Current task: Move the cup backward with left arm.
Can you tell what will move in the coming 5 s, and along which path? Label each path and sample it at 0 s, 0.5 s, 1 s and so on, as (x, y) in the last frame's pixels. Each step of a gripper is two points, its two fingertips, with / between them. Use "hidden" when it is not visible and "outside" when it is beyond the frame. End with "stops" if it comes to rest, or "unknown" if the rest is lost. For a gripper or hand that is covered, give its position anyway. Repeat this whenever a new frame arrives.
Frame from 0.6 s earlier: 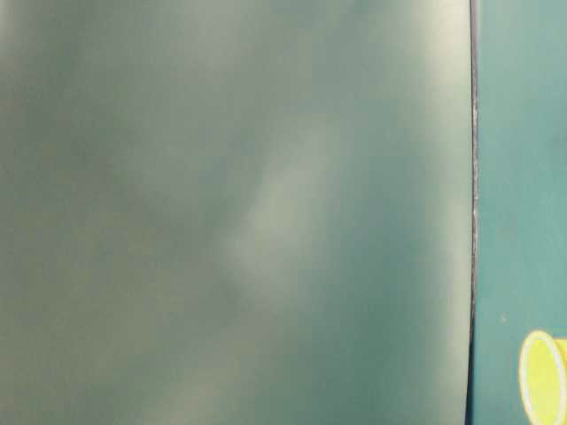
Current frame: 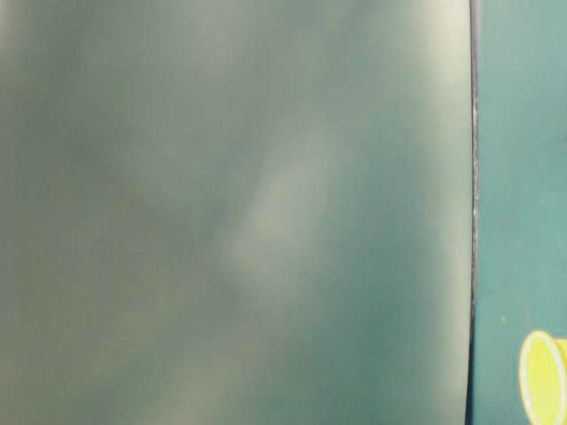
yellow-orange plastic cup: (551, 379) (551, 379) (551, 379) (551, 379) (551, 379) (551, 379) (551, 371) (551, 360) (556, 354) (553, 349) (538, 337)
black and white robot gripper: outside outside outside outside outside outside outside (565, 397)/(548, 364) (565, 392)/(560, 352) (565, 378)/(558, 347) (565, 339)/(545, 333)

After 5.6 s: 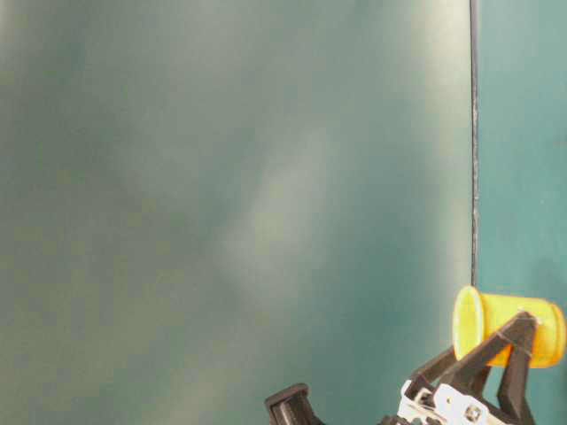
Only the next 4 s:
yellow-orange plastic cup: (509, 329) (490, 327) (471, 324) (455, 321) (453, 321) (451, 320) stops
black and white robot gripper: (529, 316)/(505, 321) (507, 312)/(487, 317) (486, 307)/(469, 313) (468, 304)/(454, 310) (466, 303)/(452, 309) (464, 302)/(450, 308) stops

